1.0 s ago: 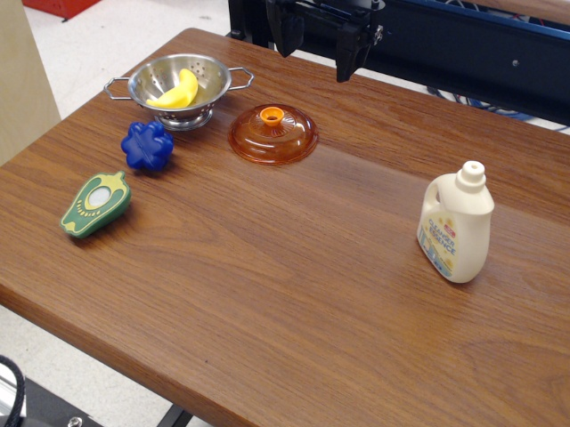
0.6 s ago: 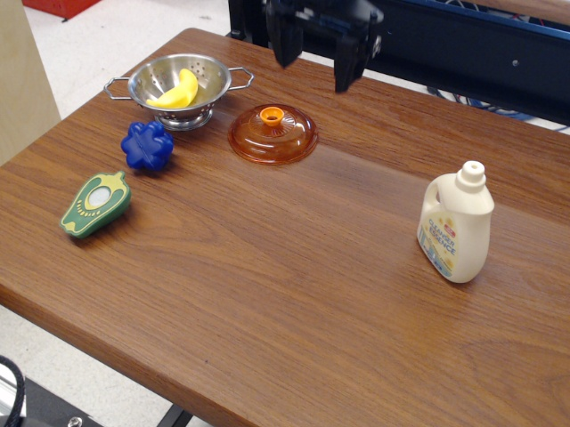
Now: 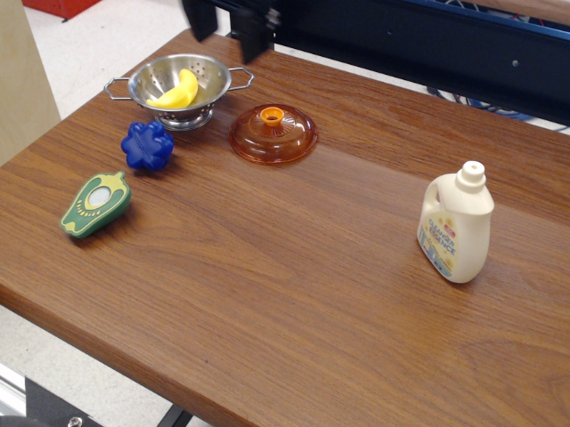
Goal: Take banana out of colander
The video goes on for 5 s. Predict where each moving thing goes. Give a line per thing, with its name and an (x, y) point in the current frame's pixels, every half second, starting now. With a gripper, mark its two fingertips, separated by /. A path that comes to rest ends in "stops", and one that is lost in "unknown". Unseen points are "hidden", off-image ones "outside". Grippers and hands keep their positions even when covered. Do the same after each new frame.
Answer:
yellow toy banana: (178, 93) (178, 93) (178, 93) (178, 93) (178, 93) (178, 93) (180, 93) (187, 84) (209, 42) (269, 138) (281, 216)
black robot gripper: (200, 40)/(248, 61) (184, 30)/(227, 50) (155, 40)/(199, 60) (154, 61)/(201, 77) (162, 84)/(210, 95) (155, 99)/(202, 104) (161, 99)/(199, 105) (174, 89)/(204, 96) (195, 48)/(229, 58) (251, 138)/(285, 155) (265, 216)/(297, 238)

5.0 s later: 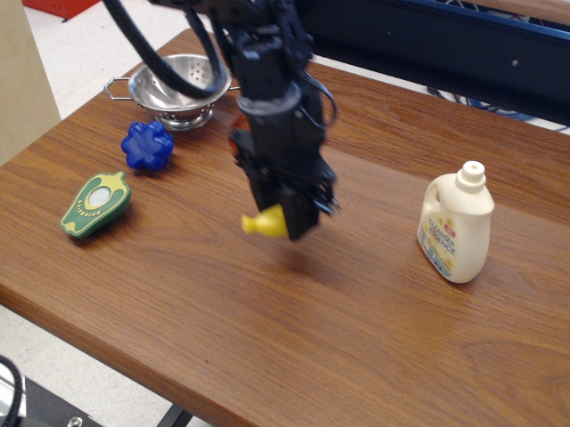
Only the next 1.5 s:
yellow toy banana: (281, 216) (323, 268) (329, 274) (329, 274)
black robot gripper: (265, 216)/(297, 238) (305, 266)/(336, 295) (300, 273)/(345, 311) (307, 205)/(354, 243)

